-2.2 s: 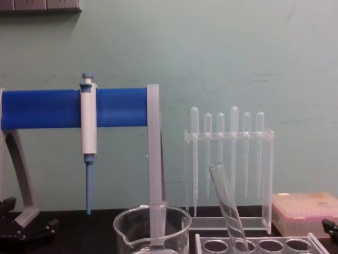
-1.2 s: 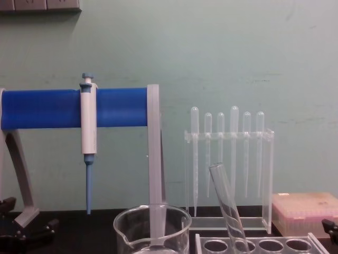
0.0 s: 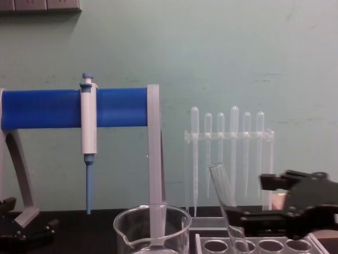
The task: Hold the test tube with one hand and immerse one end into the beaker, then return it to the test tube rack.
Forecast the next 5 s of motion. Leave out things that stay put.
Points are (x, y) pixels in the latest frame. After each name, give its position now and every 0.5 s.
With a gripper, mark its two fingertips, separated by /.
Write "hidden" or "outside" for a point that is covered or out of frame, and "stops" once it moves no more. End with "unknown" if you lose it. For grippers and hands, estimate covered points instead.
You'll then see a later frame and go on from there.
glass test tube: (236, 233) (236, 233) (237, 232) (239, 229) (248, 170) (249, 165) stops
robot's right gripper: (235, 218)/(265, 183) (197, 219)/(226, 188) (203, 201)/(220, 187) (214, 189)/(222, 183) (232, 116)/(241, 114) stops

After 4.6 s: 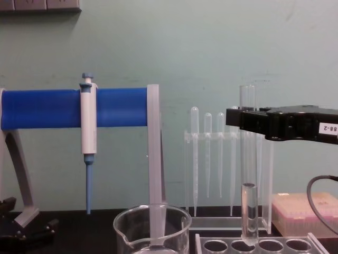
glass test tube: (249, 165) (249, 165) (249, 165) (249, 165) (236, 162) (205, 153) (174, 145) (156, 165) (157, 212) (156, 225) (156, 224)
robot's right gripper: (232, 118)/(241, 116) (232, 118)/(241, 116) (232, 118)/(241, 116) (232, 118)/(241, 116) (232, 118)/(241, 116) (228, 101)/(237, 99) (164, 61)/(173, 60) (138, 127)/(147, 124) (141, 175)/(150, 170) (138, 185)/(147, 180) (138, 184)/(147, 179)

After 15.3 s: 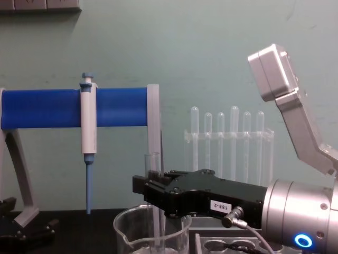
glass test tube: (156, 224) (154, 211) (158, 146) (193, 150) (236, 175) (241, 196) (238, 214) (237, 229) (237, 232) stops
robot's right gripper: (138, 184)/(147, 179) (137, 175)/(146, 171) (134, 99)/(143, 96) (202, 72)/(210, 70) (225, 132)/(233, 128) (221, 154)/(229, 150) (215, 177)/(223, 172) (211, 193)/(223, 185) (245, 228)/(272, 207) outside outside

